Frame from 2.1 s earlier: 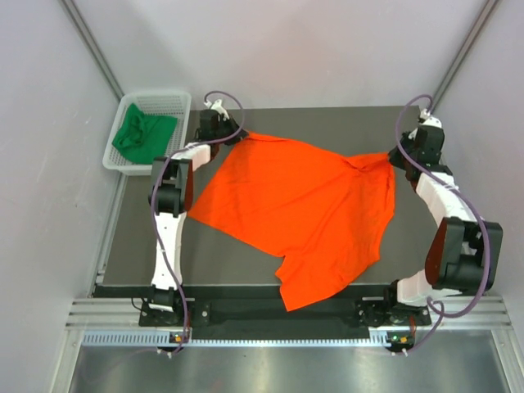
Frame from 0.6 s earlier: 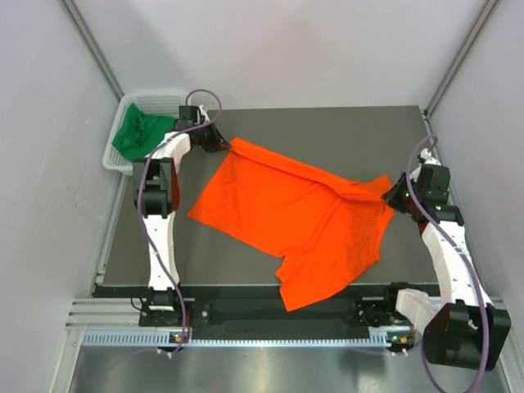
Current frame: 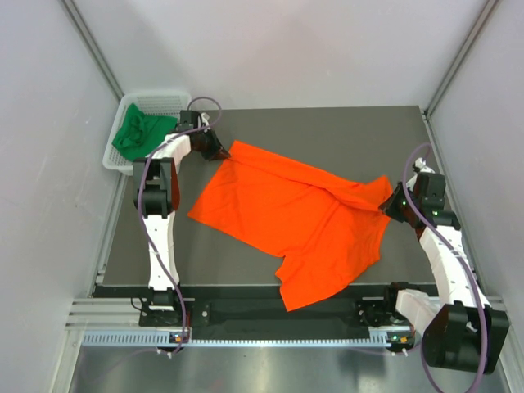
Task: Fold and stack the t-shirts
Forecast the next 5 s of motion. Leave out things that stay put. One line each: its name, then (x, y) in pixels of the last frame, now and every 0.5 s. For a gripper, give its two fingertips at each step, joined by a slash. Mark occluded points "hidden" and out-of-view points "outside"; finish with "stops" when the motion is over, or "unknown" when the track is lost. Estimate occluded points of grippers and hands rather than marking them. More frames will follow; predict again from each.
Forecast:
robot's left gripper: (229, 156)/(229, 156) (227, 155)/(227, 155) (226, 157)/(226, 157) (225, 159)/(225, 159) (225, 160)/(225, 160) (223, 160)/(223, 160) (218, 159)/(227, 154) (223, 136)/(234, 131) (228, 142)/(236, 138) (280, 150)/(290, 149) (324, 212)/(336, 215)
robot's right gripper: (381, 207)/(381, 207) (383, 207)/(383, 207) (383, 207)/(383, 207) (384, 208)/(384, 208) (380, 223)/(380, 223) (381, 221)/(381, 221) (375, 207)/(394, 220) (370, 183)/(385, 194) (373, 181)/(388, 192) (374, 185)/(389, 196) (373, 189)/(388, 199)

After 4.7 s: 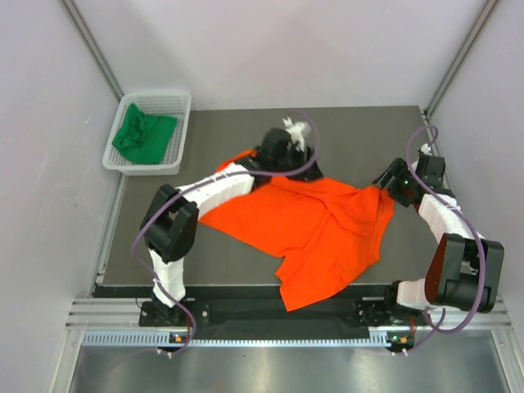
robot's left gripper: (310, 174)/(321, 176) (327, 217)/(339, 219) (334, 223)/(346, 223) (346, 223)/(346, 223) (347, 225)/(347, 225) (345, 224)/(345, 224) (346, 224)/(346, 224) (345, 221)/(345, 221) (340, 223)/(340, 223) (338, 225)/(338, 225) (308, 187)/(315, 186)
robot's right gripper: (375, 183)/(389, 194) (373, 189)/(388, 199) (372, 190)/(385, 200) (371, 189)/(384, 200) (377, 188)/(389, 199) (379, 185)/(391, 198) (372, 197)/(382, 207) (374, 207)/(374, 207) (375, 219)/(375, 219) (375, 224)/(376, 225) (379, 195)/(392, 205)

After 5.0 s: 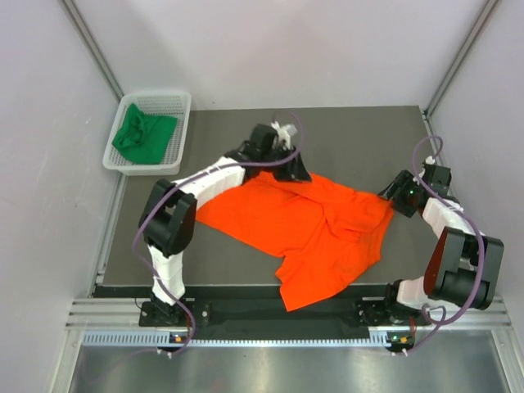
robot's left gripper: (303, 181)/(310, 180) (261, 159)/(266, 159) (249, 169)/(250, 168) (243, 156)/(245, 156) (216, 135)/(223, 132) (227, 144)/(237, 141) (224, 145)/(238, 144) (228, 145)/(237, 144) (221, 140)/(221, 140) (216, 140)/(227, 138) (222, 149)/(235, 146)
robot's right gripper: (379, 195)/(391, 205) (377, 191)/(389, 200) (376, 188)/(387, 197) (376, 188)/(388, 197) (376, 188)/(387, 197) (375, 191)/(391, 202) (376, 196)/(390, 207) (384, 202)/(389, 205) (389, 203)/(390, 203) (388, 196)/(389, 197) (389, 196)/(389, 196)

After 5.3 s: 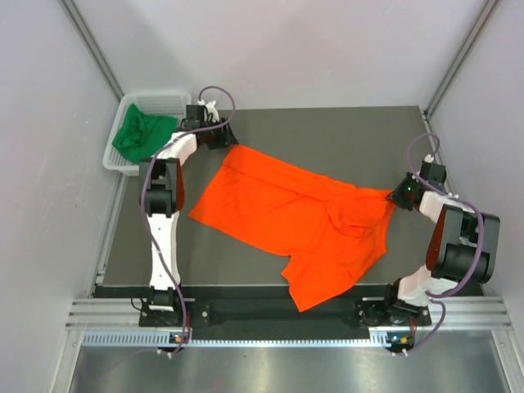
robot's left gripper: (228, 146)/(238, 144) (234, 148)/(234, 148) (231, 146)/(231, 146) (214, 150)/(224, 147) (284, 189)/(292, 188) (304, 214)/(311, 214) (303, 214)/(310, 215) (314, 215)/(323, 214) (325, 214)/(331, 212) (328, 216)/(334, 212) (330, 210)/(334, 208)
robot's right gripper: (387, 197)/(388, 197) (387, 197)/(388, 198) (389, 198)/(389, 198) (392, 193)/(407, 204) (361, 232)/(364, 234) (359, 231)/(363, 233) (359, 231)/(361, 232) (363, 217)/(363, 217) (368, 198)/(368, 198) (367, 194)/(367, 194) (368, 192)/(368, 192)

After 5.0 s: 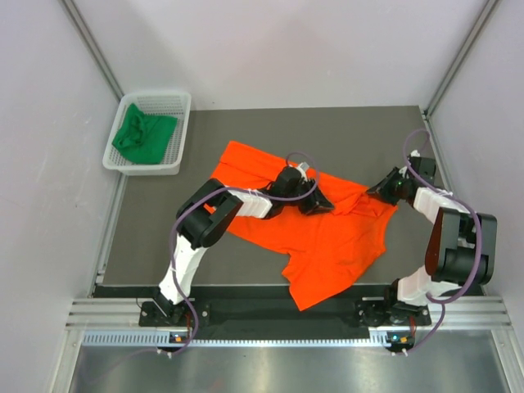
robot's left gripper: (330, 210)/(334, 208) (331, 211)/(337, 207) (334, 209)/(334, 209) (330, 213)/(330, 213) (325, 207)/(325, 207) (321, 213)/(322, 212) (313, 199)/(316, 199) (288, 167)/(289, 166) (278, 160)/(280, 159) (260, 161)/(262, 159) (213, 191)/(222, 189)
robot's right gripper: (368, 192)/(368, 192) (369, 188)/(369, 188) (368, 187)/(368, 187) (368, 207)/(368, 207) (366, 226)/(366, 226) (366, 231)/(366, 231) (370, 203)/(383, 213) (379, 197)/(387, 203) (386, 193)/(387, 194) (399, 203)/(399, 203) (399, 199)/(421, 215)

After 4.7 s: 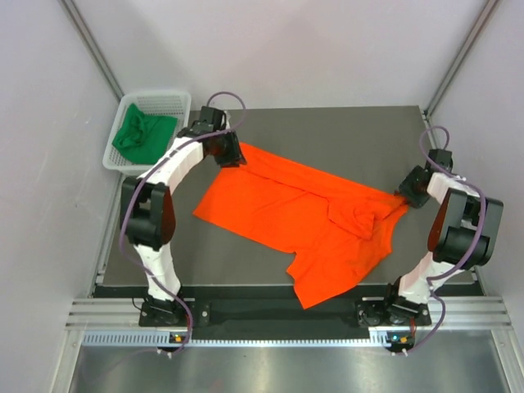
orange t-shirt: (307, 216) (309, 216) (309, 216) (309, 216) (309, 216) (309, 216) (309, 216) (309, 214) (310, 208) (310, 202) (309, 199)
robot's left gripper: (239, 166)/(246, 163) (197, 199)/(206, 195) (197, 216)/(206, 211) (202, 219)/(203, 218) (202, 216)/(202, 216) (202, 213)/(202, 213) (202, 212)/(202, 212) (201, 212)/(201, 212) (204, 201)/(204, 201) (215, 176)/(215, 176) (224, 165)/(224, 165)
robot's right gripper: (398, 195)/(406, 203) (362, 197)/(388, 208) (335, 258)/(361, 265) (342, 278)/(364, 286) (343, 279)/(357, 285) (339, 285)/(353, 294) (337, 285)/(347, 293) (344, 286)/(344, 287) (363, 264)/(363, 264) (376, 240)/(376, 240) (377, 227)/(377, 227)

